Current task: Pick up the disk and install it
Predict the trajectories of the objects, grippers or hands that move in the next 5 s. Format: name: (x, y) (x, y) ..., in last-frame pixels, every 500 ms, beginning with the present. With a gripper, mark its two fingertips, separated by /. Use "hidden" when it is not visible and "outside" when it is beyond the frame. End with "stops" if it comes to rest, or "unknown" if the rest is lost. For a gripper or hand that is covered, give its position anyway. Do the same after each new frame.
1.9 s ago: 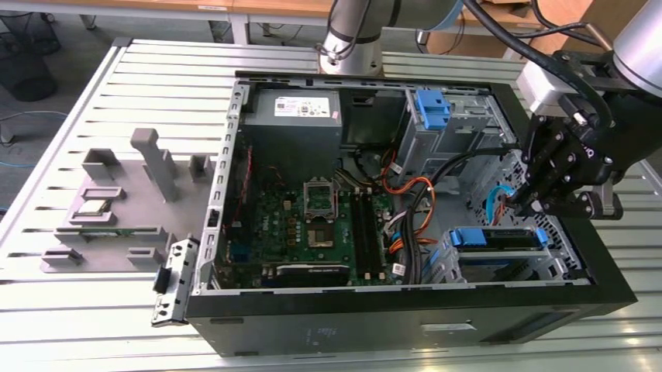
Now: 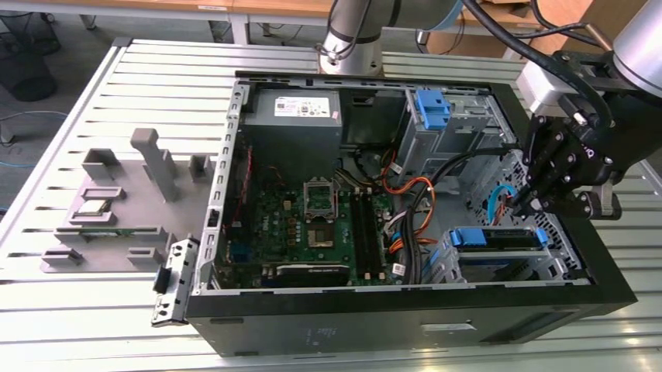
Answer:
gripper: (523, 204)/(525, 209) (523, 205)/(525, 210) (523, 207)/(525, 212) (525, 210)/(527, 214) (523, 213)/(525, 218) (520, 216)/(522, 221) (517, 218)/(519, 223) (518, 218)/(520, 223) (520, 218)/(522, 223) (517, 218)/(520, 223) (512, 219)/(515, 224)

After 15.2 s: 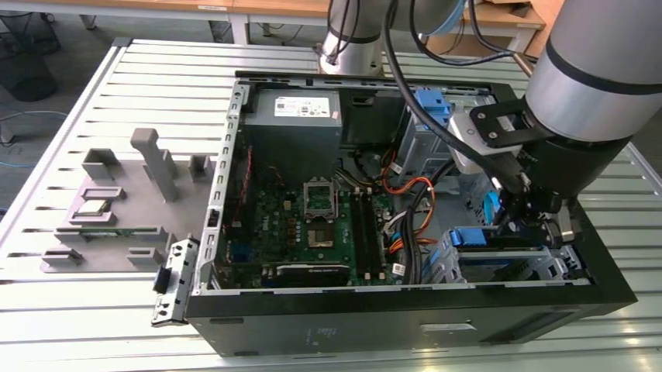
gripper: (507, 224)/(509, 229) (507, 224)/(509, 229) (506, 224)/(509, 229) (506, 225)/(509, 229) (506, 225)/(508, 230) (505, 226)/(508, 231) (505, 227)/(507, 231) (504, 227)/(507, 232) (504, 223)/(509, 233) (511, 215)/(516, 226) (517, 208)/(522, 218)

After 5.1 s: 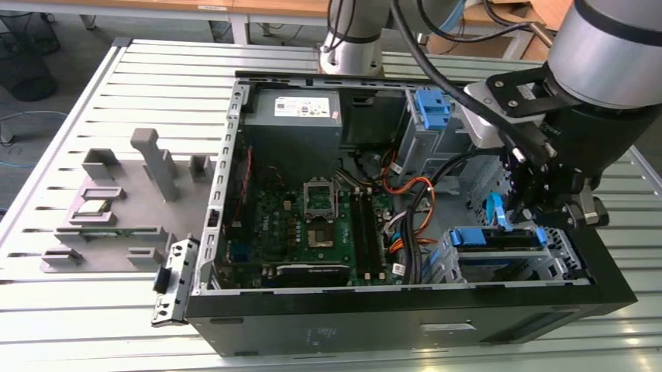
red and black power cable: (501, 212) (501, 212) (501, 212) hidden hidden hidden hidden (504, 209) (507, 206) (512, 203) (515, 202)
gripper: (517, 207)/(523, 218) (517, 207)/(523, 217) (506, 208)/(512, 219) (493, 210)/(499, 220) (484, 210)/(489, 221) (486, 210)/(491, 221) (496, 210)/(501, 221) (508, 209)/(514, 220) (520, 209)/(525, 220) (529, 209)/(535, 219) (532, 209)/(537, 219)

